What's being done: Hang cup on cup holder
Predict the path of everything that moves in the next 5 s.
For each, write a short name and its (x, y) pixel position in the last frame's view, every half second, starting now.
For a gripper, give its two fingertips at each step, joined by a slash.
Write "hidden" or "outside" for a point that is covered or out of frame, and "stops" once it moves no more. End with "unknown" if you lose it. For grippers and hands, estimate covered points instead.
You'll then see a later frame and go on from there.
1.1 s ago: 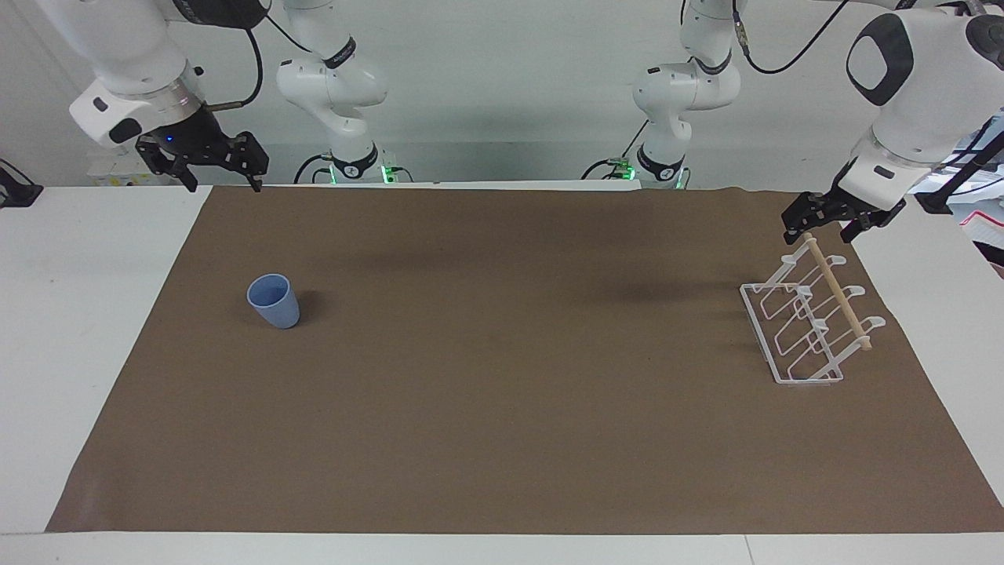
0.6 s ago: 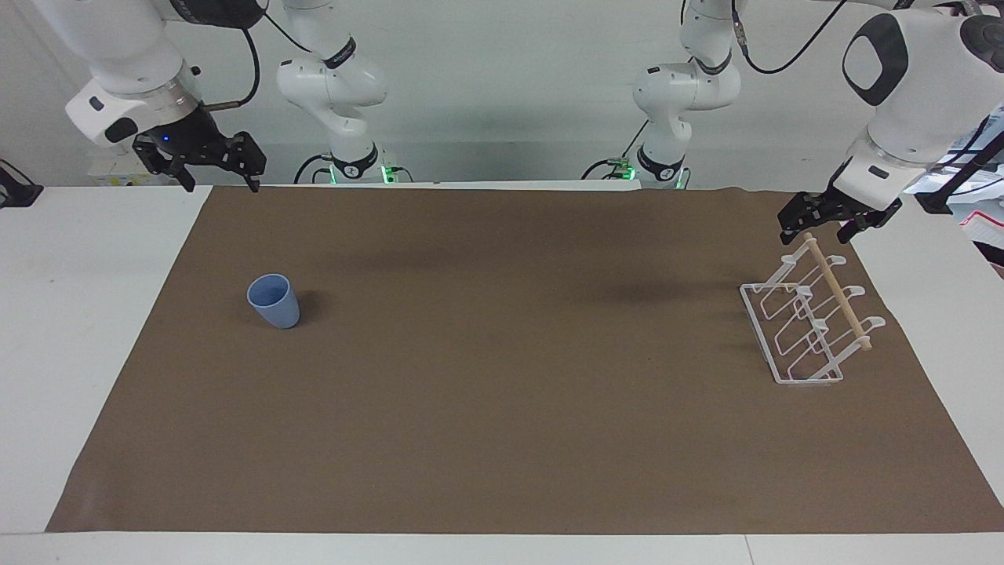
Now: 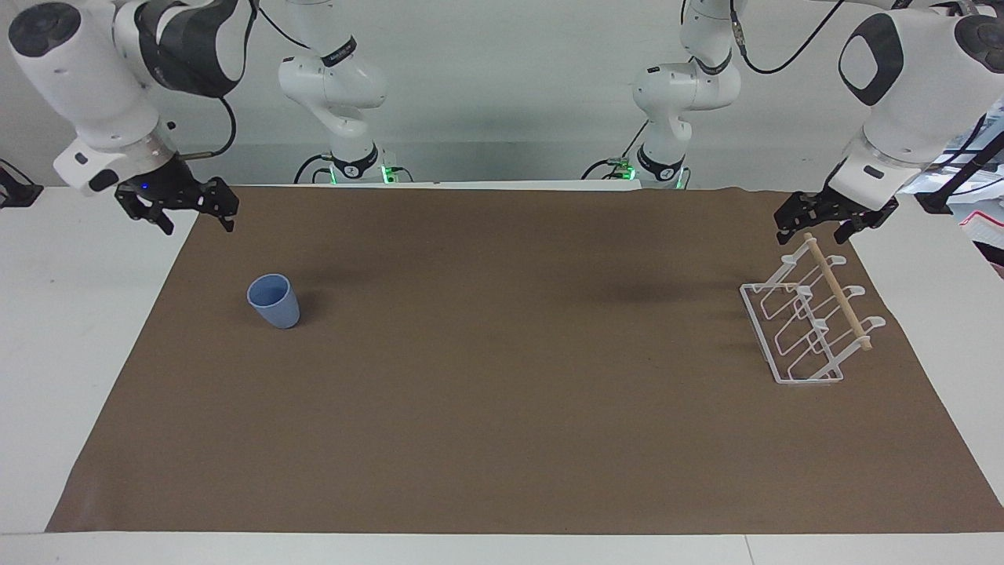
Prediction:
blue cup: (274, 301) (274, 301) (274, 301) (276, 298) (334, 284) (468, 261) (562, 235) (568, 235) (564, 238) (579, 246) (622, 261)
robot's left gripper: (784, 239)/(837, 238) (784, 239)/(837, 238) (783, 238)/(836, 237) (799, 235)/(851, 232) (791, 251)/(831, 233) (708, 260)/(725, 229) (670, 257)/(659, 215) (633, 269)/(620, 226) (586, 274)/(578, 233) (573, 271)/(566, 238) (630, 286)/(623, 255)
robot's right gripper: (173, 234)/(229, 230) (207, 284)/(253, 278) (225, 301)/(266, 294) (253, 302)/(258, 301) (297, 293)/(299, 292) (446, 269)/(448, 268) (544, 241)/(546, 240) (550, 239)/(552, 239) (549, 241)/(551, 240) (544, 245)/(547, 245) (464, 270)/(493, 259)

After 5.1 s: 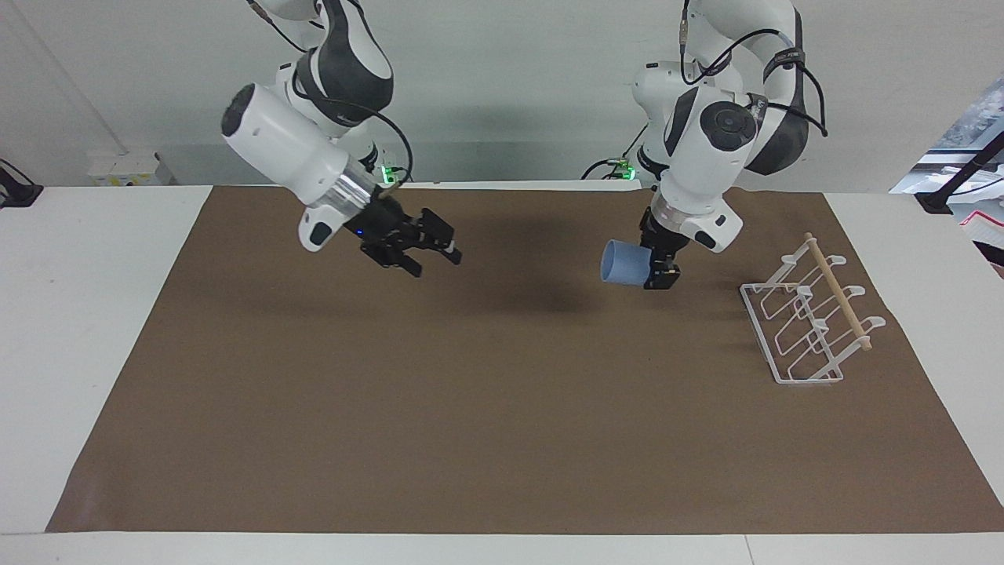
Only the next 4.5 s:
blue cup: (631, 264) (753, 258) (840, 267) (838, 293) (813, 322) (800, 337) stops
robot's left gripper: (652, 287)/(645, 256) (771, 274)/(767, 241) (872, 287)/(858, 251) (858, 309)/(843, 275) (847, 331)/(834, 298) (868, 336)/(844, 295) (895, 293)/(865, 249) (863, 290)/(861, 241) (821, 285)/(844, 241) (777, 252)/(821, 225)
robot's right gripper: (420, 271)/(456, 260) (245, 213)/(302, 217) (220, 182)/(279, 189) (222, 181)/(281, 188) (222, 181)/(281, 186) (216, 181)/(275, 186) (175, 179)/(233, 185) (183, 180)/(241, 185) stops

